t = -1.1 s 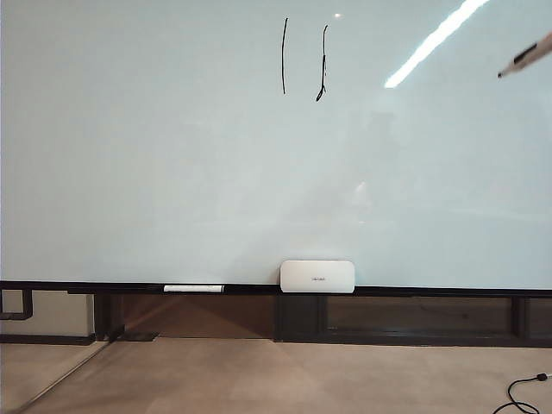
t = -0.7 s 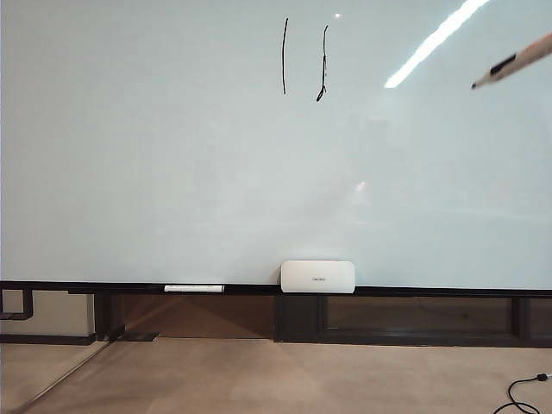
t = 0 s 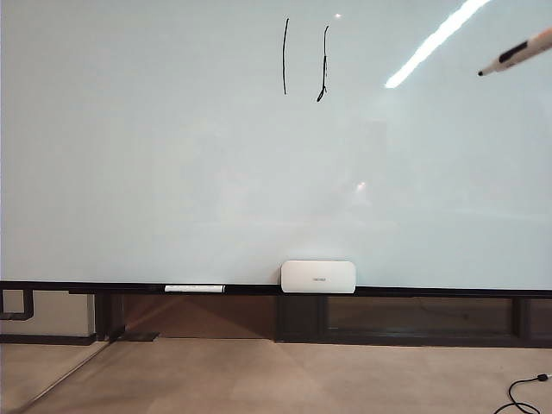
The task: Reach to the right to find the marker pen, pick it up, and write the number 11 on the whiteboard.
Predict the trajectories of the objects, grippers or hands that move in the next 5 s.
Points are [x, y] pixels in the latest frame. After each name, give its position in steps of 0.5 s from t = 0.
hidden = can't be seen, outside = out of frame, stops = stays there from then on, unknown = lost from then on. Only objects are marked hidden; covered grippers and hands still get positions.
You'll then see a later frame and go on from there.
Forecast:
white marker pen with black tip: [520, 53] [520, 100] [521, 162] [522, 171] [530, 177] [530, 178] [530, 178] hidden hidden hidden hidden

